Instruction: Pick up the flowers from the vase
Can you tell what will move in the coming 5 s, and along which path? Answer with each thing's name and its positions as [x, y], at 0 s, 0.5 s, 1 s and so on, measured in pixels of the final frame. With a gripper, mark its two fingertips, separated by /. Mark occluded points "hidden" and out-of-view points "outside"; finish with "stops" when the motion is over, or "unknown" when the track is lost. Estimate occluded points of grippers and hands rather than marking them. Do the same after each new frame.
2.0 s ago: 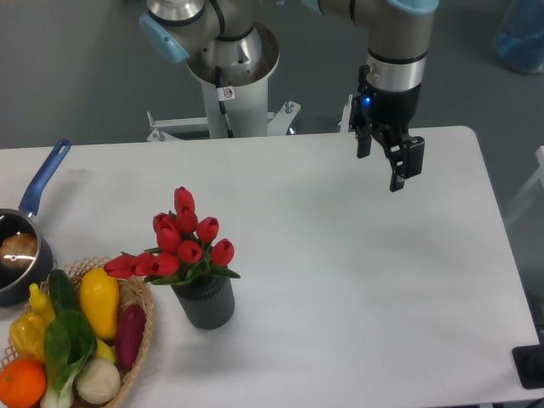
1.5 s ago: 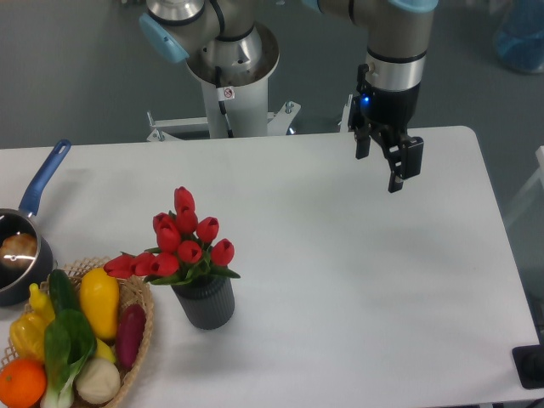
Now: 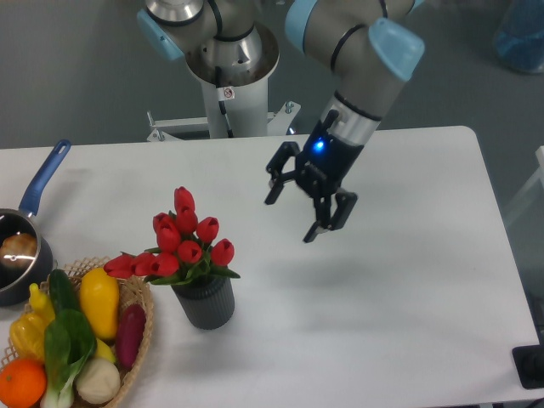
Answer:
gripper: [304, 240]/[268, 205] [268, 251]/[234, 213] [245, 259]/[209, 219] [238, 264]/[203, 223] [233, 268]/[202, 226] [228, 273]/[198, 231] [225, 277]/[196, 234] [217, 279]/[189, 236] [213, 280]/[185, 236] stops

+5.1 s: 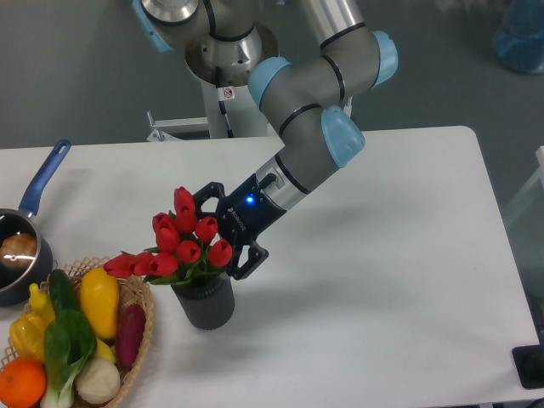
red tulip bouquet: [182, 251] [182, 251] [181, 251] [179, 252] [176, 253] [181, 254] [185, 253] [186, 251] [189, 246] [192, 238] [198, 224]
gripper: [208, 279]/[181, 236] [207, 281]/[180, 237] [205, 281]/[177, 236] [201, 280]/[177, 241] [196, 276]/[180, 249] [196, 272]/[184, 253] [198, 270]/[187, 253] [199, 268]/[188, 252] [195, 264]/[183, 247] [200, 257]/[188, 240] [210, 246]/[197, 229]

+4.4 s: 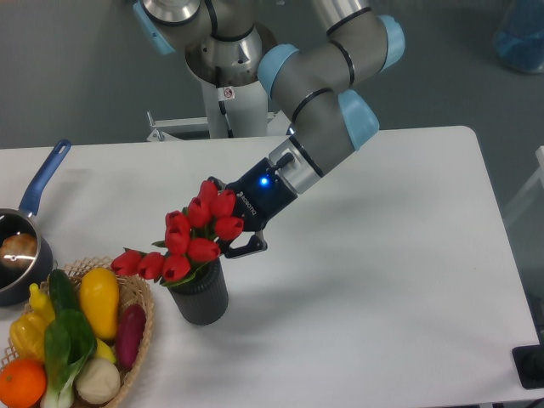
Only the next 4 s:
red tulip bouquet: [190, 241] [197, 227] [204, 213] [215, 197] [231, 182] [245, 168] [255, 161] [276, 155] [295, 155]
gripper: [197, 260]/[186, 243] [210, 248]/[197, 231] [207, 238]/[192, 220] [213, 227]/[197, 208] [225, 214]/[208, 195] [240, 201]/[222, 182] [243, 196]/[225, 177] [269, 192]/[250, 175] [287, 189]/[266, 173]

